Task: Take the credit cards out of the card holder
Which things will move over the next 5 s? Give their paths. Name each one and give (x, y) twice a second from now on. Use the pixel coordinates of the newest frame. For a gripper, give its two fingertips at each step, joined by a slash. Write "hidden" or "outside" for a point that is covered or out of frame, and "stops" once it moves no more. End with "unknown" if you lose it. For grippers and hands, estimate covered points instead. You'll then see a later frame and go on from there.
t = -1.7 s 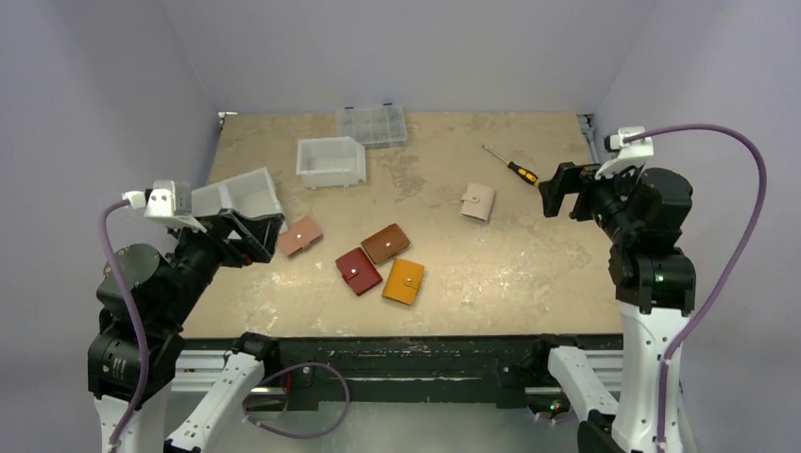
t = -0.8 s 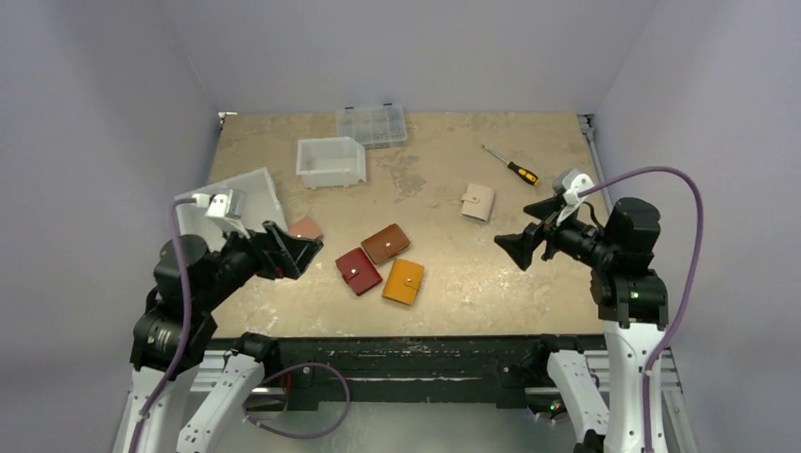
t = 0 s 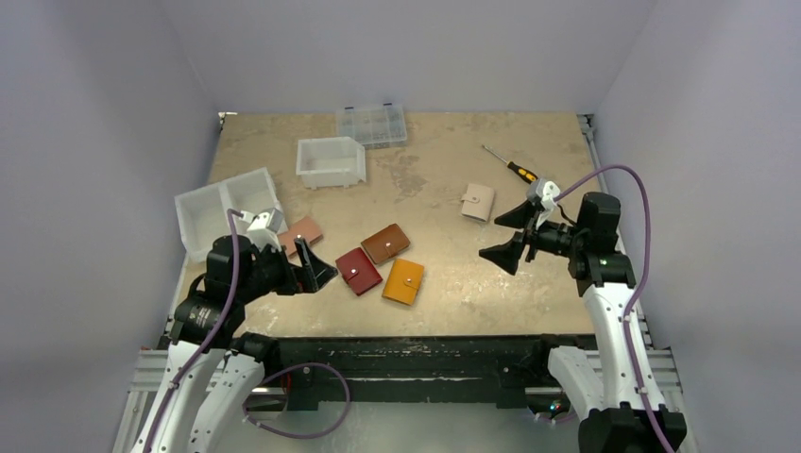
orange card holder: (403, 282) (403, 282) (403, 282) (403, 282) (403, 282) (403, 282) (405, 282) (412, 281) (425, 277) (438, 273) (447, 273)
robot's left gripper: (306, 271)/(336, 270) (309, 274)/(338, 271) (315, 269)/(343, 266) (373, 257)/(408, 268) (370, 282)/(400, 283) (385, 273)/(406, 278) (385, 276)/(403, 278) (398, 276)/(407, 277) (407, 278)/(409, 278) (426, 270)/(428, 271) (444, 268)/(445, 270)
robot's right gripper: (480, 250)/(495, 219) (481, 246)/(498, 217) (481, 245)/(499, 217) (482, 244)/(501, 216) (482, 243)/(502, 216) (482, 243)/(501, 216) (481, 243)/(501, 216) (481, 243)/(501, 216) (481, 243)/(501, 216) (468, 259)/(480, 228) (461, 271)/(469, 239)

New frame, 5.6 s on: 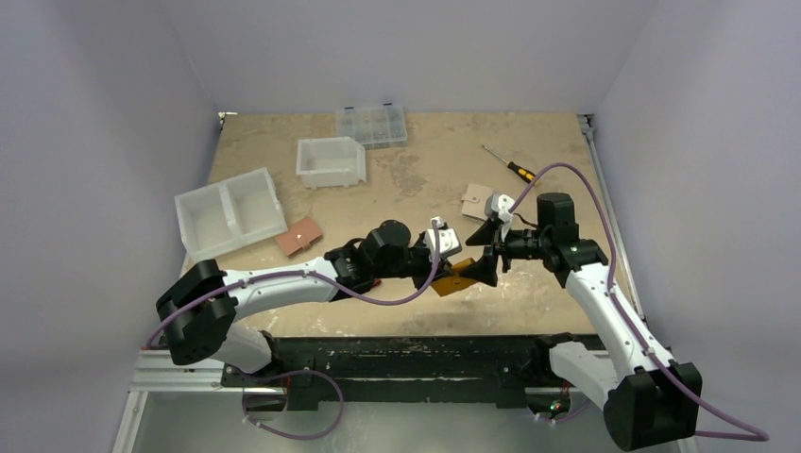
orange card holder: (456, 277) (457, 275) (459, 273) (461, 270) (462, 265) (463, 263) (465, 261) stops
robot's left gripper: (452, 269)/(453, 271) (453, 266)/(454, 269) (457, 265)/(458, 267) (436, 232)/(454, 257) (419, 252)/(443, 270) (447, 258)/(467, 287) (451, 249)/(466, 270) (454, 254)/(463, 268) (448, 253)/(460, 267) (452, 255)/(463, 269) (456, 257)/(465, 269)
robot's right gripper: (459, 271)/(466, 242) (459, 274)/(464, 247) (460, 268)/(462, 255) (461, 263)/(462, 257) (461, 256)/(463, 251) stops

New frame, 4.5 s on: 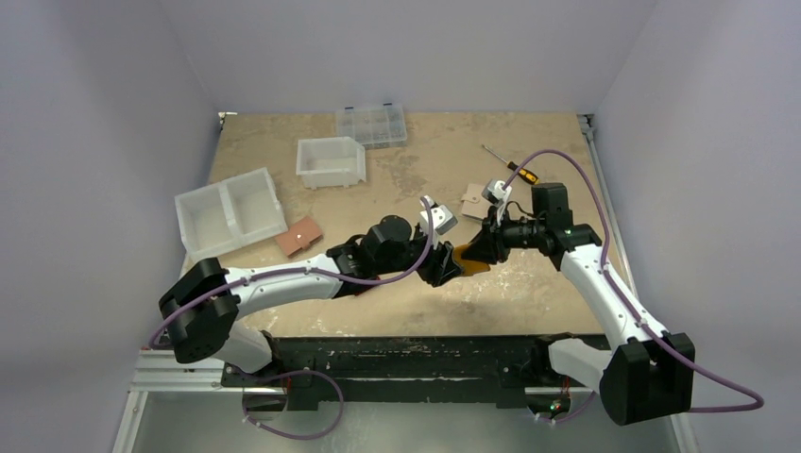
robot's left gripper: (452, 255)/(463, 269) (456, 257)/(465, 269) (458, 261)/(465, 269) (460, 262)/(462, 263) (464, 267)/(465, 269) (465, 269)/(466, 271) (460, 265)/(467, 274) (456, 257)/(466, 268) (462, 258)/(469, 267) stops

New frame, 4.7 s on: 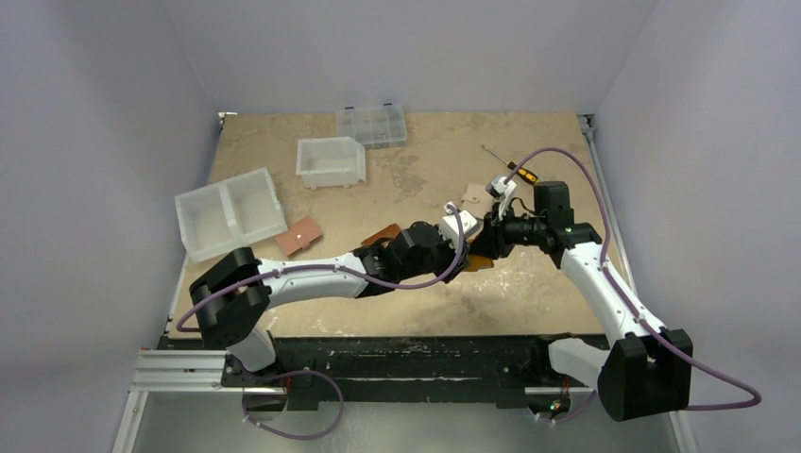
orange card holder: (472, 257) (468, 256) (463, 255) (462, 261) (461, 267) (461, 272) (463, 279) (458, 291) (452, 301) (450, 297) (453, 287)
robot's left gripper: (464, 255)/(469, 261) (466, 258)/(467, 259) (477, 291)/(478, 293) (466, 282)/(480, 306) (409, 257)/(438, 287) (438, 255)/(459, 289) (445, 277)/(454, 295) (454, 290)/(457, 298) (434, 310)/(437, 317) (437, 306)/(439, 313) (442, 293)/(444, 302)
robot's right gripper: (466, 248)/(469, 244) (466, 248)/(470, 244) (468, 249)/(471, 245) (468, 246)/(472, 242) (466, 254)/(468, 249) (462, 268)/(462, 261) (460, 277)/(460, 270) (463, 282)/(463, 275) (463, 300)/(457, 265) stops

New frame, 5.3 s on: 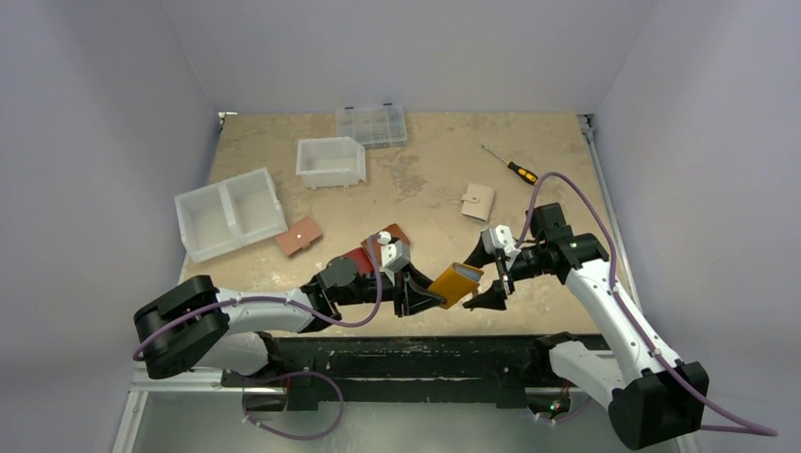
orange card holder: (454, 284) (454, 280) (456, 279) (447, 250) (447, 235) (451, 235) (453, 235) (451, 243) (452, 264) (448, 274) (444, 284)
robot's left gripper: (444, 290)/(445, 299) (443, 287)/(444, 295) (439, 272)/(444, 288) (401, 238)/(425, 261) (412, 243)/(443, 267) (424, 234)/(457, 256) (427, 234)/(445, 243) (431, 239)/(432, 240) (432, 272)/(433, 273) (419, 283)/(421, 283) (409, 291)/(411, 291)
robot's right gripper: (463, 304)/(456, 272) (461, 295)/(459, 284) (460, 291)/(460, 288) (456, 264)/(456, 262) (457, 250)/(458, 248) (456, 252)/(457, 250) (456, 252)/(457, 250) (459, 259)/(460, 257) (473, 275)/(474, 273) (474, 281)/(475, 280) (476, 268)/(484, 259)

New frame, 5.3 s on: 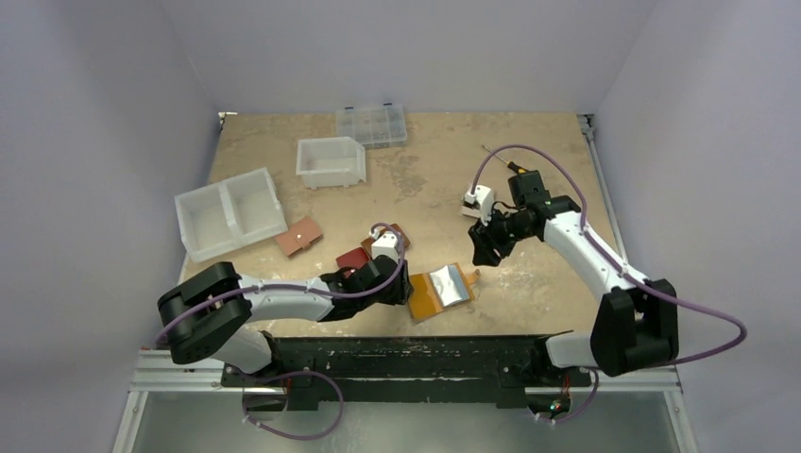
robot's left gripper: (400, 286)/(412, 288) (376, 264)/(406, 271) (420, 275)/(443, 285) (429, 288)/(434, 289) (416, 294)/(418, 294) (418, 296)/(420, 297) (422, 300)/(427, 301) (422, 302)/(438, 306) (420, 301)/(428, 302) (412, 298)/(423, 299) (398, 289)/(410, 290)
robot's right gripper: (474, 262)/(482, 249) (470, 274)/(472, 255) (471, 263)/(471, 263) (459, 267)/(459, 266) (454, 275)/(454, 275) (455, 275)/(455, 275) (447, 285)/(447, 285) (438, 289)/(438, 288) (432, 292)/(432, 290) (448, 276)/(448, 273) (452, 277)/(453, 274)

